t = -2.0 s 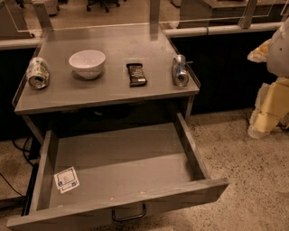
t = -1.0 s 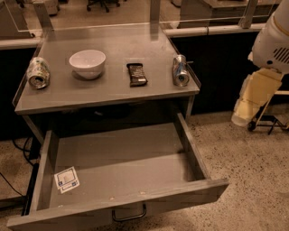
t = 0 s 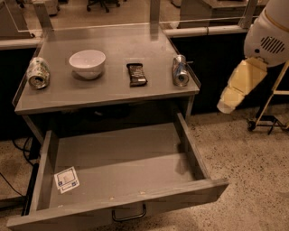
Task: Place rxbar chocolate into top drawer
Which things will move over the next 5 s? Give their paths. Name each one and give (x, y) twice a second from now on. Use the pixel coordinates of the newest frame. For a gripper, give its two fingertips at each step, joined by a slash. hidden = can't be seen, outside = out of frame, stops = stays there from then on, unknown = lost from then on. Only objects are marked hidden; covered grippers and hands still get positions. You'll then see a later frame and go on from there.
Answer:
robot gripper: (223, 110)/(248, 55) (211, 101)/(242, 52) (207, 97)/(242, 50) (195, 91)/(232, 51) (183, 85)/(222, 51) (170, 79)/(212, 53) (157, 69)/(201, 59) (152, 65)/(196, 55) (144, 59)/(188, 49) (136, 53)/(180, 44) (130, 51)/(172, 37)

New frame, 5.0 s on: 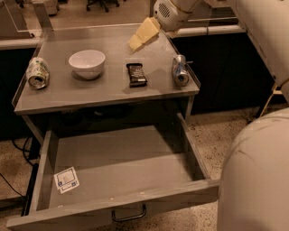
robot gripper: (130, 51)/(172, 37) (130, 51)/(170, 38) (129, 53)/(166, 37) (127, 56)/(161, 36) (126, 63)/(156, 40) (125, 69)/(150, 44) (124, 74)/(145, 46) (123, 79)/(141, 50) (126, 88)/(142, 58) (136, 87)/(150, 58) (146, 87)/(158, 59)

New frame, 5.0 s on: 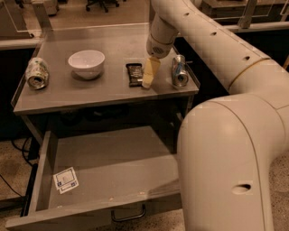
black rxbar chocolate bar: (136, 75) (136, 75) (136, 75) (136, 75) (136, 75) (136, 75) (136, 74) (136, 73) (137, 68) (138, 65) (138, 64)
robot gripper: (146, 87)/(158, 59) (145, 87)/(155, 58) (143, 84)/(153, 55) (140, 82)/(150, 53) (137, 85)/(147, 56) (134, 87)/(144, 60) (133, 85)/(141, 64) (133, 81)/(139, 67) (134, 75)/(139, 65) (136, 70)/(139, 64) (135, 66)/(138, 62)

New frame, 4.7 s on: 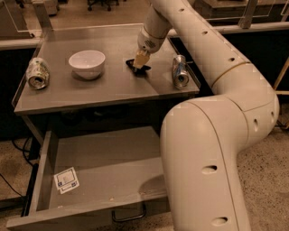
black rxbar chocolate bar: (138, 66) (138, 64) (137, 60) (135, 57) (137, 54) (131, 62) (133, 62) (134, 65) (134, 76) (135, 84) (133, 95)
robot gripper: (136, 70)/(139, 65) (135, 64)/(138, 60) (134, 59)/(137, 56) (132, 54)/(136, 52) (132, 50)/(136, 48) (127, 58)/(131, 56) (128, 57)/(132, 55) (129, 59)/(133, 58) (130, 71)/(134, 69) (130, 79)/(135, 77) (128, 90)/(132, 88)

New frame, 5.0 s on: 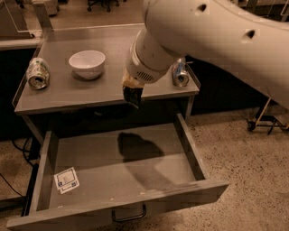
black rxbar chocolate bar: (133, 95) (131, 107) (128, 120) (125, 128) (123, 138) (122, 148) (124, 151) (127, 153) (131, 150) (135, 144) (137, 139)
robot gripper: (128, 90)/(132, 88) (127, 104)/(131, 102) (123, 117)/(127, 115) (120, 126)/(124, 124) (118, 135)/(122, 133) (117, 145)/(121, 143) (119, 148)/(123, 146) (121, 151)/(125, 149) (125, 148)/(129, 145) (129, 143)/(133, 140) (131, 137)/(135, 134)

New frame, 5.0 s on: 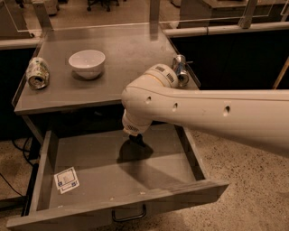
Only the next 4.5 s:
black rxbar chocolate bar: (137, 139) (136, 139) (133, 143) (129, 150) (125, 157) (124, 163) (122, 168) (120, 171) (119, 176) (119, 180)
robot gripper: (131, 137)/(135, 134) (130, 137)/(134, 134) (127, 142)/(131, 139) (123, 149)/(127, 147) (118, 156)/(122, 154) (117, 164)/(121, 161) (116, 170)/(120, 167) (115, 173)/(120, 170) (109, 180)/(124, 167) (103, 186)/(128, 164)

